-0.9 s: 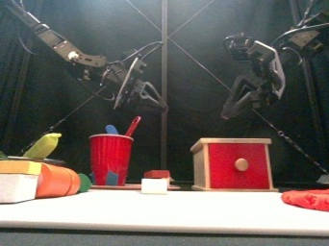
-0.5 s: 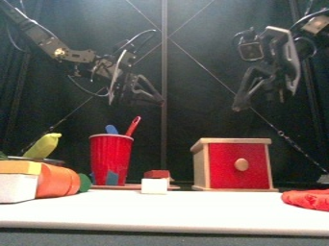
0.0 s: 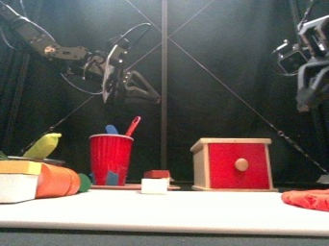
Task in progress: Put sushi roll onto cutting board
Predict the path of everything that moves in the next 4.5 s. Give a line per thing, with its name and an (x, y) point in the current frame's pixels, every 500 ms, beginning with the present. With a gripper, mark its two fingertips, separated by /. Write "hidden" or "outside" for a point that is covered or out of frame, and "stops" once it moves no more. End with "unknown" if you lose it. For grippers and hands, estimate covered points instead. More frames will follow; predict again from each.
toy sushi roll with red center: hidden hidden hidden hidden hidden (310, 164) (286, 162) (247, 166) (217, 172) (206, 179)
left gripper: (159, 101)/(158, 101) (158, 102)/(157, 103) (157, 104)/(156, 105) (155, 106)/(154, 106) (154, 107)/(153, 108) (146, 100)/(145, 101) (132, 90)/(131, 92) (121, 84)/(120, 85) (119, 85)/(117, 86) (115, 84)/(114, 86)
right gripper: (301, 109)/(305, 109) outside outside outside outside (308, 174)/(320, 169) (274, 171)/(292, 166) (228, 173)/(255, 167) (199, 175)/(229, 171) (188, 173)/(221, 174)

